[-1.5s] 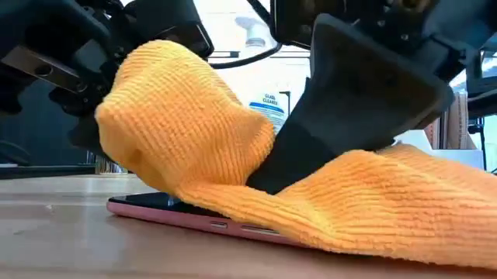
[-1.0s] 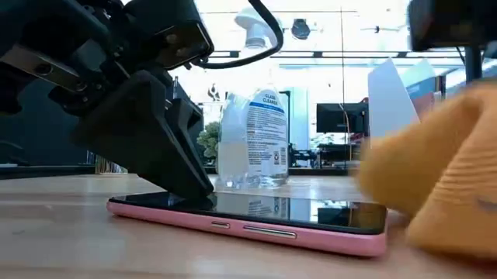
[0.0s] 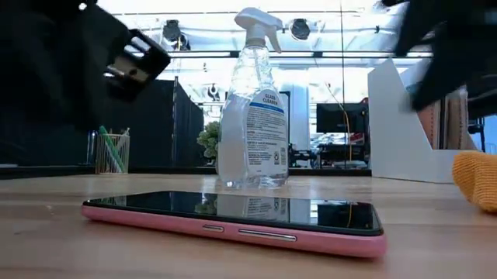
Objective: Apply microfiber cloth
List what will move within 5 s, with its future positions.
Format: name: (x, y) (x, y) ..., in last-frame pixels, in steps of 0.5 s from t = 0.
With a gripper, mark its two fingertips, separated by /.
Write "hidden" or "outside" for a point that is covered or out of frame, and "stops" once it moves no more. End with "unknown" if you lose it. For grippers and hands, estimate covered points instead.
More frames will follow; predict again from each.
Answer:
pink smartphone: (238, 219) (256, 211) (274, 203) (295, 187) (313, 125) (331, 30) (351, 3) hidden hidden hidden hidden
left gripper: (84, 130)/(101, 120) (106, 175)/(128, 165) (128, 220)/(155, 209) (124, 231)/(154, 221) (116, 174)/(138, 168) (138, 102)/(151, 96) outside outside outside outside outside
right gripper: (415, 109)/(396, 54) (311, 127)/(323, 104) (207, 145)/(250, 154) (202, 174)/(244, 173) (265, 144)/(287, 126) (287, 70)/(309, 54) outside outside outside outside outside

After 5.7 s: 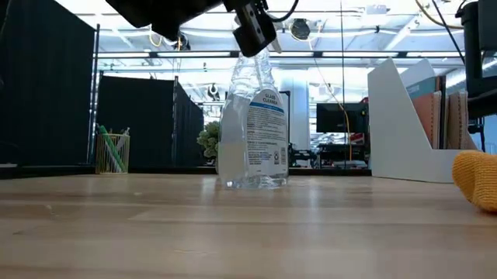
pink smartphone: hidden hidden hidden hidden hidden hidden hidden hidden (351, 125) (305, 130) (299, 108)
left gripper: outside outside outside outside outside outside outside outside (215, 98)/(212, 94) (221, 96)/(216, 97) (217, 49)/(221, 64)
right gripper: outside outside outside outside outside outside outside outside (328, 105)/(332, 98) (288, 107)/(292, 100) (280, 90)/(283, 83)

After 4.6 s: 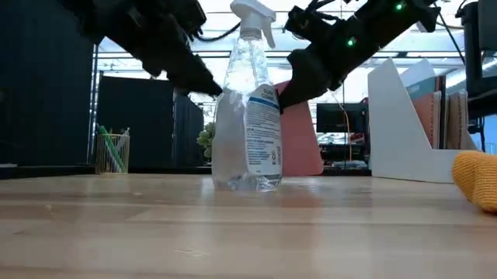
pink smartphone: (295, 129) (301, 103) (318, 79) (328, 65) (328, 65) (328, 65) (328, 65) (328, 65) (311, 59) (294, 44) (285, 29)
left gripper: (222, 92)/(217, 95) (215, 39)/(222, 57) (219, 32)/(221, 47) (222, 26)/(219, 44) (223, 24)/(219, 47) (220, 12)/(228, 43) (236, 3)/(242, 34) (254, 8)/(268, 37) (265, 11)/(280, 40) (270, 11)/(284, 39) (270, 10)/(283, 36)
right gripper: (280, 105)/(283, 98) (280, 87)/(283, 79) (302, 59)/(306, 52) (315, 43)/(319, 36) (315, 43)/(319, 36) (315, 43)/(319, 36) (315, 43)/(319, 36) (315, 43)/(319, 36) (300, 34)/(304, 29) (286, 18)/(291, 14) (279, 3)/(284, 1)

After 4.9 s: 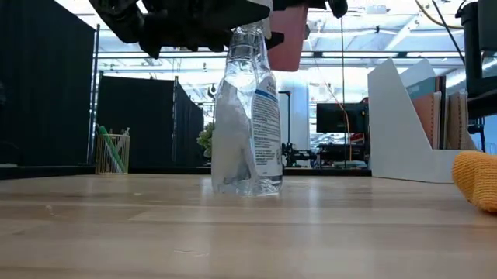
pink smartphone: (284, 28) (288, 33) (292, 38) (294, 42) (296, 45) (298, 48) (300, 50) (303, 55) (305, 57) (308, 84) (311, 111)
glass cleaner spray bottle: (247, 106) (240, 104) (232, 102) (246, 102) (258, 104) (243, 92) (230, 97) (232, 107) (226, 108) stops
left gripper: (270, 11)/(284, 37) (268, 9)/(280, 34) (265, 7)/(275, 30) (268, 14)/(271, 33) (272, 20)/(270, 34) (259, 9)/(268, 18) (256, 9)/(260, 31) (241, 36)/(248, 53) (225, 74)/(231, 84) (212, 57)/(215, 64) (199, 40)/(198, 44)
right gripper: (278, 2)/(283, 0) (281, 7)/(286, 4) (284, 13)/(289, 8) (286, 17)/(291, 11) (288, 19)/(293, 14) (290, 23)/(295, 18) (292, 26)/(297, 20) (294, 31)/(299, 26) (296, 33)/(301, 28) (291, 47)/(304, 47) (286, 61)/(307, 65)

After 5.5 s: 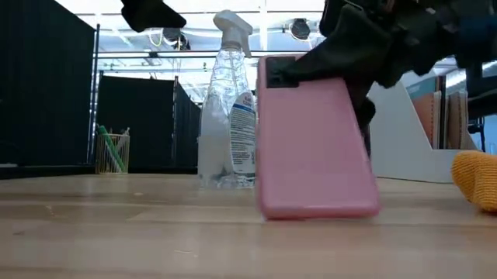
pink smartphone: (314, 137) (317, 186) (326, 221) (327, 221) (353, 222) (394, 223) (426, 223) (431, 232) (427, 232) (432, 235) (435, 236)
orange microfiber cloth: (481, 181) (481, 181) (481, 181) (481, 181) (482, 180) (457, 157) (404, 136) (396, 177) (423, 122) (438, 136) (435, 143)
left gripper: (186, 22)/(181, 24) (171, 32)/(166, 33) (177, 54)/(173, 57) (211, 114)/(208, 112) (262, 189)/(264, 180) (314, 200)/(321, 188) (346, 199)/(355, 188) (394, 222)/(406, 208) (404, 222)/(415, 206) stops
right gripper: (281, 75)/(311, 84) (283, 131)/(312, 139) (292, 172)/(302, 167) outside outside outside (410, 95)/(423, 99) (396, 178)/(388, 170) (443, 174)/(435, 167) (469, 177)/(462, 169) (464, 175)/(456, 167)

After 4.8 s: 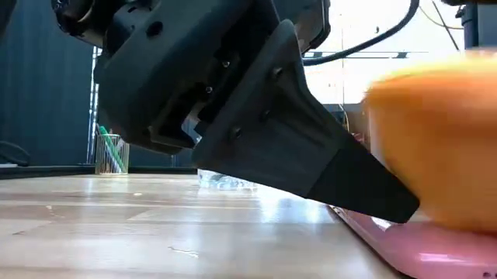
pink smartphone: (435, 236) (435, 236) (431, 229) (423, 215) (423, 215) (423, 215) (423, 215) (423, 215) (423, 215) (427, 218) (431, 220)
orange microfiber cloth: (447, 143) (419, 143) (416, 138) (431, 128) (483, 157) (412, 139) (493, 178) hidden (495, 178) hidden hidden
left gripper: (408, 221)/(418, 205) (404, 224)/(415, 208) (405, 222)/(417, 207) (411, 217)/(421, 203) (412, 218)/(423, 202) (414, 215)/(425, 199) (412, 211)/(423, 195) (411, 213)/(422, 198) (359, 229)/(355, 192) (349, 228)/(349, 201) (351, 222)/(360, 212)
right gripper: (485, 178)/(478, 170) (433, 170)/(425, 162) (438, 172)/(430, 165) (481, 182)/(474, 174) outside (439, 155)/(431, 147) outside outside outside outside (443, 166)/(465, 201)

